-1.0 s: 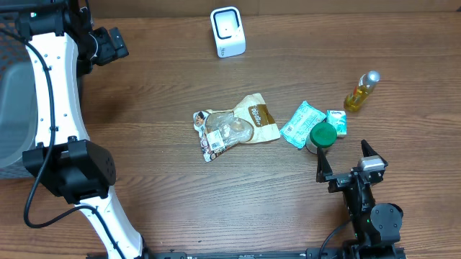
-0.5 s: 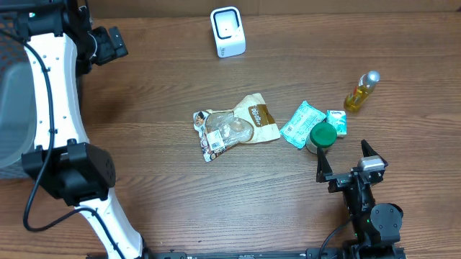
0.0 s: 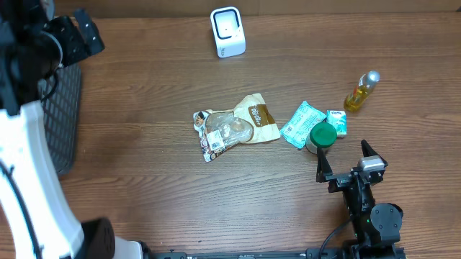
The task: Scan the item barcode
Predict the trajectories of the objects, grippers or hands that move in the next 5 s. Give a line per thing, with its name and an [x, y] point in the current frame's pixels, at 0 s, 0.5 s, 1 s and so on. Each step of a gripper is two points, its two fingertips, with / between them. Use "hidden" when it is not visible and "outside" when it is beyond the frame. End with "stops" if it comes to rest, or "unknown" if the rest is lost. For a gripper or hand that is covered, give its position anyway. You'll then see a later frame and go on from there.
robot's left gripper: [50, 52]/[94, 31] [88, 136]/[127, 117] [111, 192]/[147, 174] [123, 143]/[157, 134] [123, 140]/[157, 135] [122, 152]/[156, 146] [114, 156]/[151, 150] stops

